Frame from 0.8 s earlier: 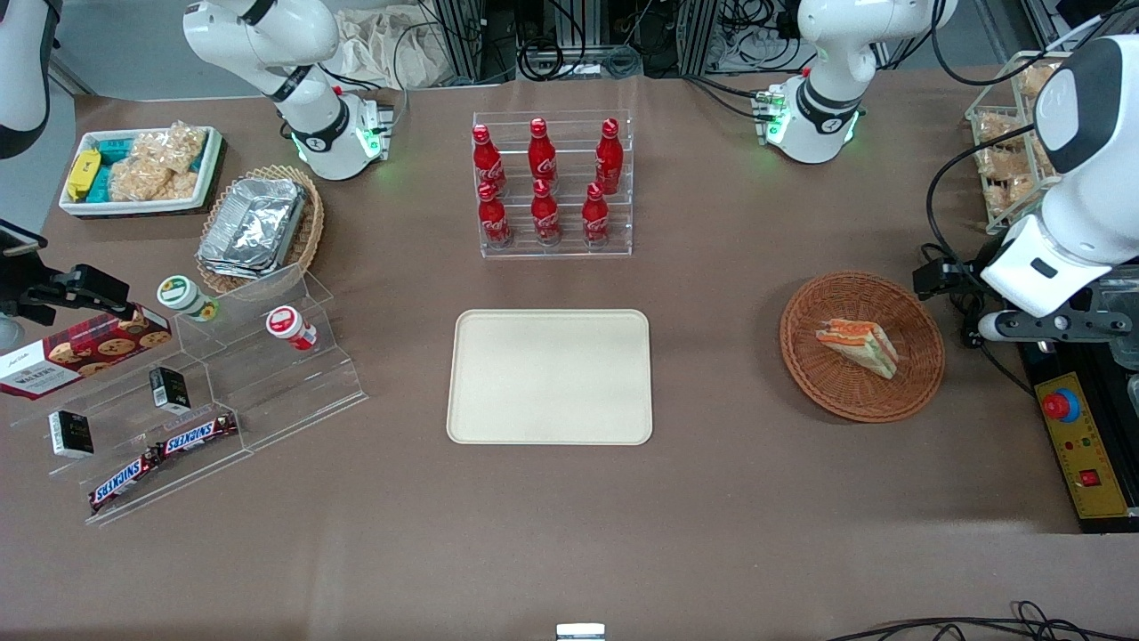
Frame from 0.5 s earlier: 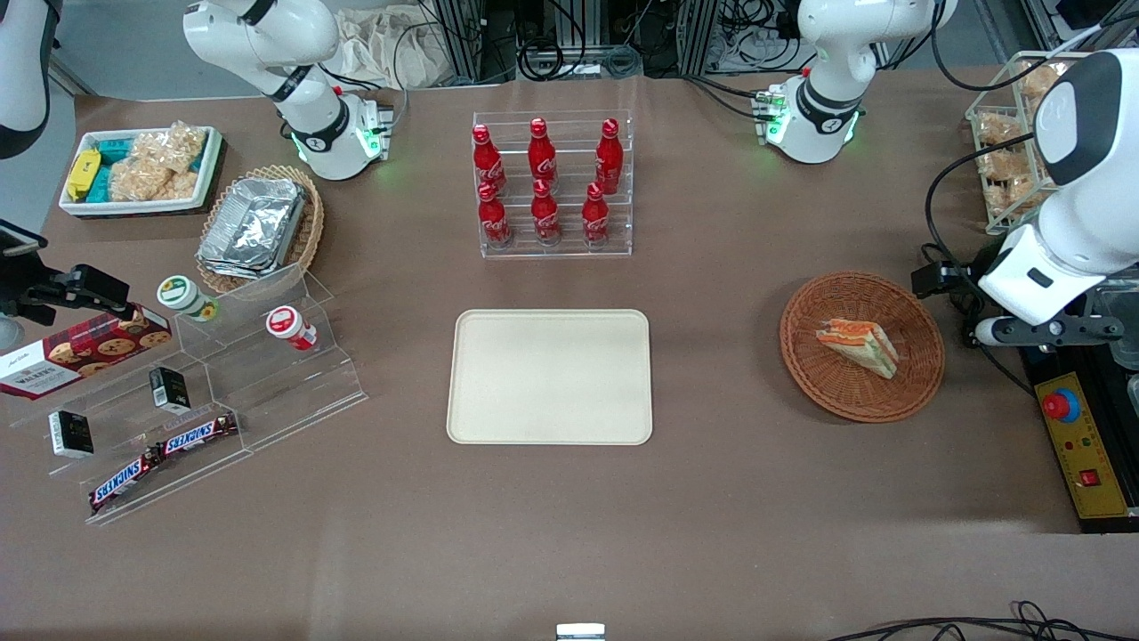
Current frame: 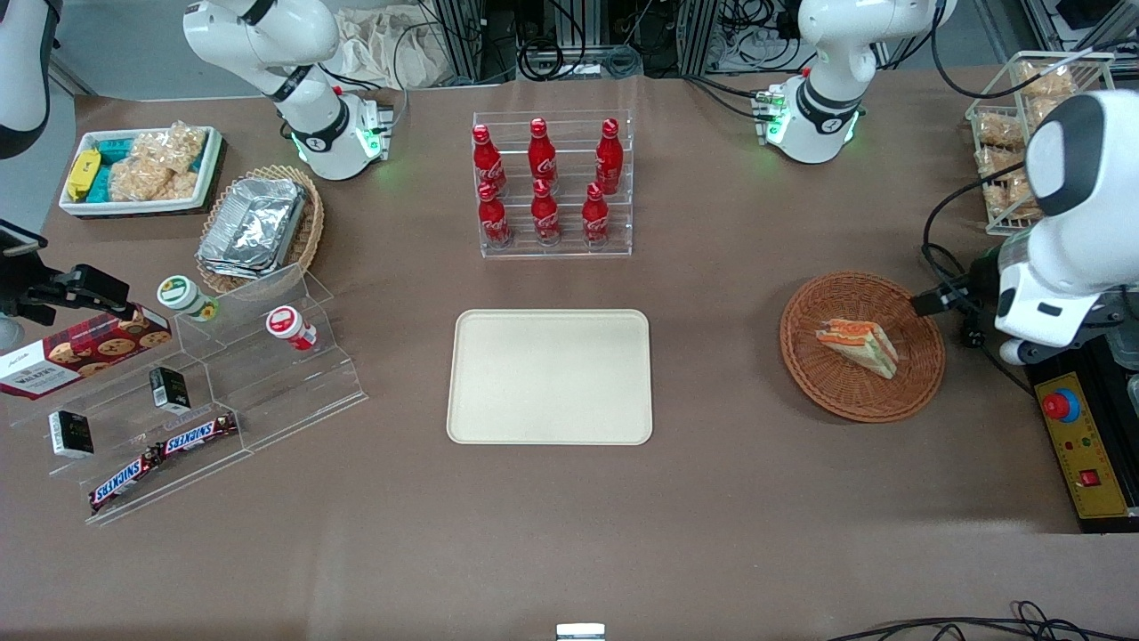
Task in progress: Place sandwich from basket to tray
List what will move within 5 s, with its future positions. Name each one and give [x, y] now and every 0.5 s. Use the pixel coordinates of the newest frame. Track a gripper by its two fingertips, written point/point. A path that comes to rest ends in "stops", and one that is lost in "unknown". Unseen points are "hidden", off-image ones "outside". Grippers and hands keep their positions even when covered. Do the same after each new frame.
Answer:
wrapped triangular sandwich: [860, 344] [860, 344] [860, 344] [861, 346] [862, 349] [873, 349] [880, 343] [785, 340] hidden hidden [614, 370]
gripper: [921, 314]/[975, 288] [903, 348]/[927, 305] [894, 364]/[907, 319] [877, 368]/[890, 324] [869, 361]/[879, 329] [886, 360]/[890, 348] [907, 348]/[914, 340] [741, 341]/[752, 337] [627, 374]/[636, 372] [606, 366]/[621, 363] [623, 394]/[672, 381]

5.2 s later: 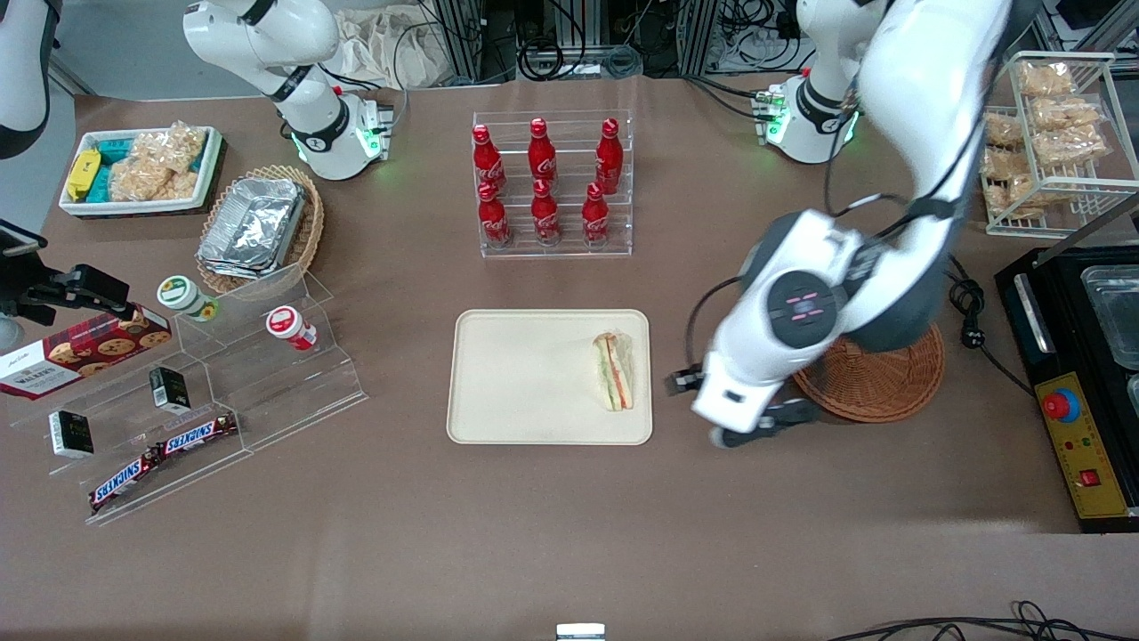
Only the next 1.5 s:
gripper: [683, 397]/[736, 378] [881, 371]/[943, 348] [955, 314]/[1023, 306] [971, 299]/[1041, 297]

